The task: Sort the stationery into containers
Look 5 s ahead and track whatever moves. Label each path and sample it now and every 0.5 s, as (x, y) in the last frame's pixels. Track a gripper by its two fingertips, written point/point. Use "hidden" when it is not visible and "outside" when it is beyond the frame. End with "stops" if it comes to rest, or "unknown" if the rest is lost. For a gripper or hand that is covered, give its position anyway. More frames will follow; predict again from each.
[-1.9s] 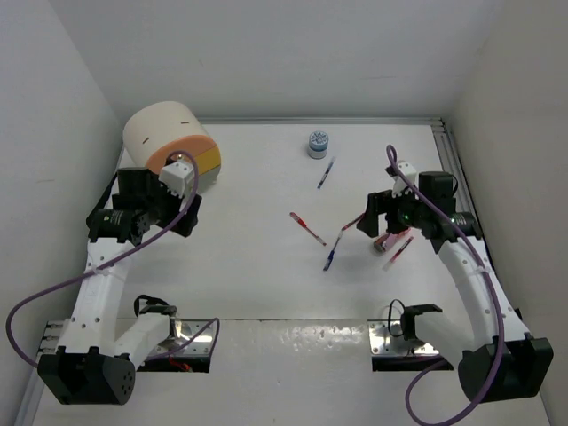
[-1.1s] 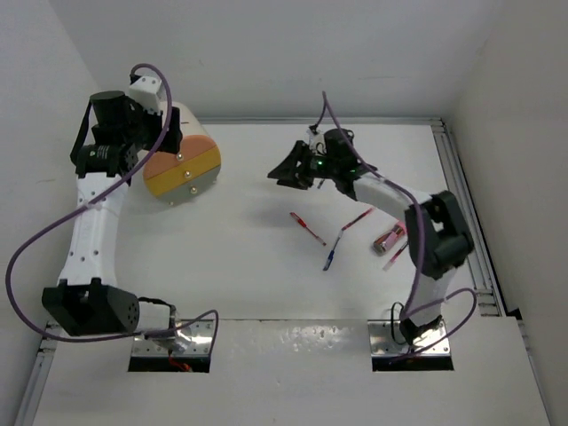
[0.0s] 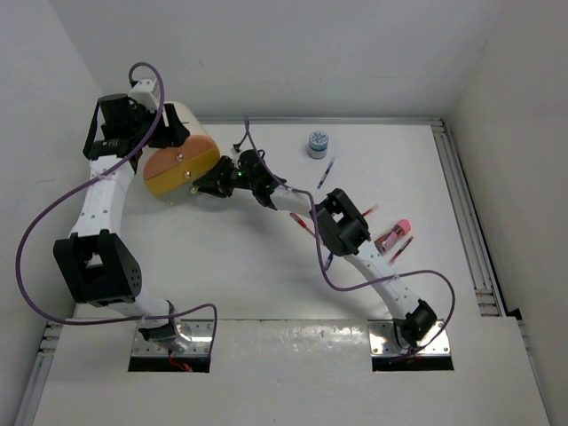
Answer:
grey-green drawer: (188, 185) (188, 185) (188, 185) (188, 185) (188, 185) (189, 186) (193, 189) (199, 194) stops
robot's left gripper: (168, 131)/(187, 132) (171, 129)/(189, 131) (171, 128)/(189, 130) (171, 128)/(189, 130) (169, 129)/(187, 131) (163, 130)/(180, 132) (156, 132)/(172, 133) (154, 133)/(170, 134) (154, 133)/(170, 134) (155, 133)/(171, 134) (170, 139)/(191, 145)
robot's right gripper: (195, 184)/(199, 188) (195, 194)/(201, 200) (193, 187)/(199, 193) (193, 186)/(198, 191) (191, 189)/(194, 192) (193, 191)/(195, 193) (201, 200)/(203, 202) (211, 209)/(213, 211) (211, 217)/(224, 229) (238, 202)/(248, 205) (349, 201)/(366, 194)

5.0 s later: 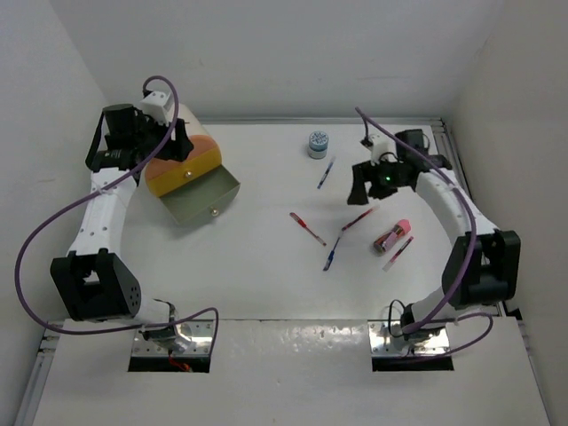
pink-capped clear tube: (391, 236) (391, 236) (391, 236) (388, 235) (362, 222) (334, 209) (291, 191) (239, 184) (211, 189) (200, 191) (199, 191)
robot's left gripper: (170, 139)/(191, 145) (182, 141)/(202, 152) (183, 141)/(202, 152) (184, 143)/(203, 153) (183, 143)/(203, 152) (183, 142)/(203, 150) (180, 140)/(201, 143) (165, 130)/(185, 129) (168, 136)/(186, 132) stops
robot's right gripper: (349, 201)/(367, 194) (407, 238)/(406, 216) (404, 231)/(398, 213) (394, 242)/(388, 229) (385, 237)/(379, 228) (363, 214)/(359, 203) (298, 196)/(297, 183) (243, 189)/(241, 176) (216, 189)/(213, 177) (213, 192)/(208, 174) (205, 174)/(205, 163)

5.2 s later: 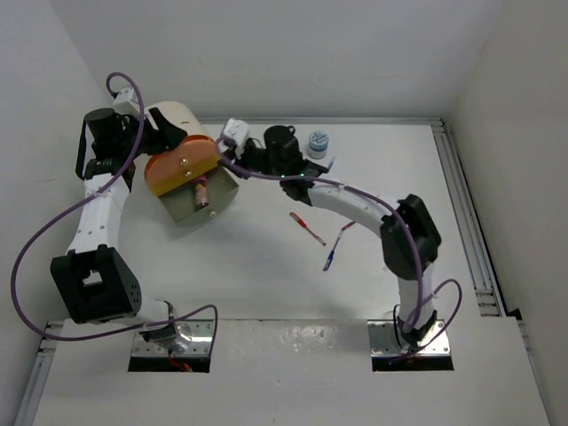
grey-green drawer: (199, 195) (199, 195) (199, 195) (199, 195) (199, 195) (197, 191) (193, 184) (189, 181) (188, 179) stops
pink-capped clear tube: (201, 190) (198, 191) (195, 193) (194, 193) (196, 193) (195, 186) (189, 179) (180, 182) hidden hidden hidden
robot's left gripper: (169, 134)/(184, 132) (167, 135)/(180, 135) (153, 122)/(167, 121) (145, 135)/(159, 133) stops
robot's right gripper: (220, 160)/(222, 156) (232, 203)/(232, 203) (228, 210)/(228, 210) (231, 214)/(231, 214) (232, 214)/(232, 214) (224, 200)/(224, 200) (209, 187)/(209, 187) (199, 183)/(199, 183) (198, 177)/(199, 177) stops

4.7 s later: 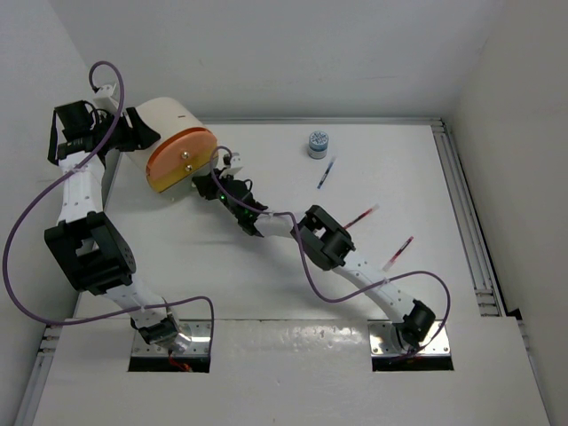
robot's right gripper: (196, 176)/(200, 176) (194, 176)/(198, 176) (205, 191)/(210, 190) (198, 177)/(206, 174) (191, 169)/(198, 166) (197, 180)/(204, 178) (192, 173)/(199, 170) (186, 163)/(192, 161) (187, 165)/(193, 163) (188, 165)/(191, 164) (192, 166)/(195, 165)

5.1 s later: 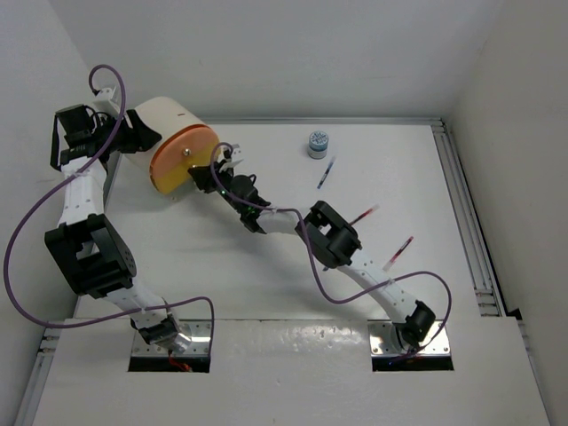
yellow drawer: (186, 165) (191, 169) (197, 173) (199, 174) (200, 173) stops
robot's left gripper: (147, 137)/(161, 137) (147, 137)/(160, 137) (147, 137)/(160, 136) (148, 135)/(165, 136) (155, 135)/(177, 144) (156, 134)/(174, 142) (157, 133)/(173, 140) (155, 132)/(174, 137) stops
robot's right gripper: (193, 167)/(197, 166) (203, 176)/(206, 175) (215, 187)/(218, 186) (218, 188)/(221, 187) (218, 189)/(221, 188) (218, 189)/(221, 188) (219, 188)/(222, 186) (216, 193)/(227, 188) (237, 188)/(246, 184) (296, 156)/(313, 152) (307, 135)/(330, 129)

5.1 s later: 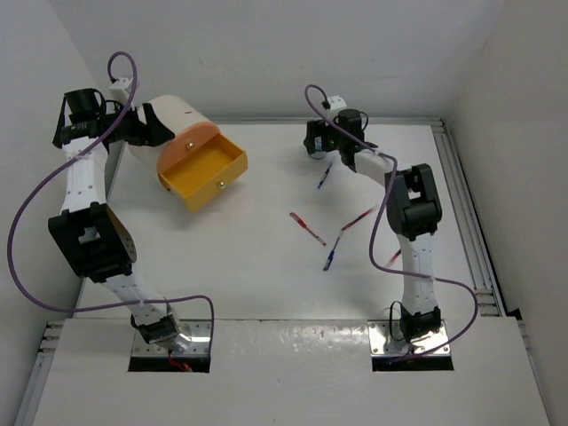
small blue patterned jar: (318, 145) (318, 145) hidden hidden (286, 125) (250, 134) (221, 146) (208, 154) (209, 161) stops
robot's right gripper: (306, 141)/(329, 134) (304, 140)/(326, 133) (311, 152)/(323, 148) (311, 159)/(325, 154) (277, 136)/(290, 127) (212, 153)/(222, 141) (202, 163)/(212, 151) (204, 165)/(214, 152) (202, 162)/(215, 146) (208, 148)/(213, 144) (250, 147)/(250, 147)

